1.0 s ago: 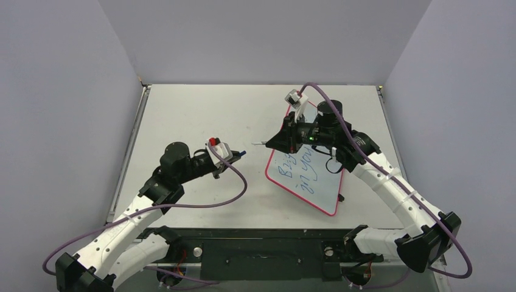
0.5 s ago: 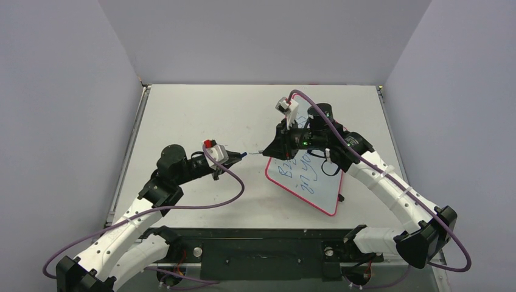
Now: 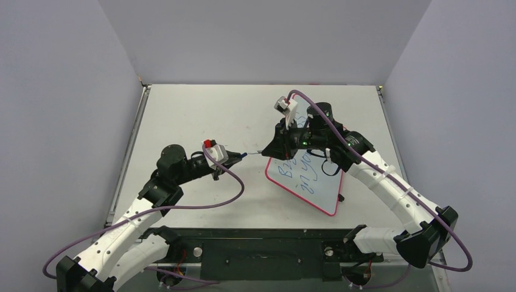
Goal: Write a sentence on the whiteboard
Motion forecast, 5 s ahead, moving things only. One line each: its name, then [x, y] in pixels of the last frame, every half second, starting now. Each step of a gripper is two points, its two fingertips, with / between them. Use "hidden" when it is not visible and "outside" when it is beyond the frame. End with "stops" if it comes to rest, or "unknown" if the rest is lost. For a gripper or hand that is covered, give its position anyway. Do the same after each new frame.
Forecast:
white marker pen: [263, 152] [261, 153] [260, 157] [260, 162] [255, 164] [248, 163] [246, 161] [248, 154] [247, 150] [244, 148] hidden
blue marker cap: [242, 155] [243, 157] [244, 161] [245, 168] [244, 171] [241, 173] [242, 174] [243, 166] [241, 162] [238, 159] hidden
robot's left gripper: [240, 154]/[241, 157] [241, 155]/[242, 158] [242, 159]/[243, 162] [244, 166]/[245, 169] [243, 171]/[244, 174] [241, 172]/[242, 175] [237, 155]/[241, 167] [236, 151]/[243, 165] [242, 155]/[245, 160] [242, 154]/[244, 157] [235, 147]/[237, 149]
robot's right gripper: [262, 153]/[263, 151] [260, 154]/[261, 153] [257, 158]/[258, 156] [254, 166]/[255, 164] [249, 169]/[250, 168] [240, 167]/[240, 165] [244, 164]/[245, 163] [244, 156]/[245, 155] [240, 154]/[241, 153] [233, 156]/[245, 145] [266, 123]/[287, 115]

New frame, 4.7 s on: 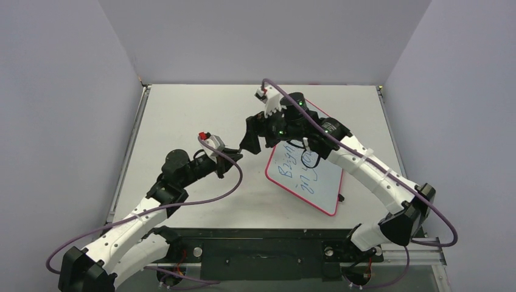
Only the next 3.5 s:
white marker pen: [243, 147] hidden hidden hidden hidden [227, 173] stops
blue marker cap: [237, 157] hidden hidden hidden [228, 185] stops
robot's left gripper: [240, 151]/[242, 153] [231, 151]/[233, 152] [227, 174]/[230, 173] [224, 179]/[232, 178] [215, 155]/[227, 153] [202, 134]/[218, 135] [183, 137]/[211, 141] [181, 138]/[210, 141]
robot's right gripper: [241, 145]/[257, 134] [278, 120]/[301, 114] [285, 123]/[309, 119] [288, 125]/[312, 120] [292, 123]/[315, 119] [307, 118]/[333, 118] [338, 126]/[366, 131] [343, 132]/[371, 138]

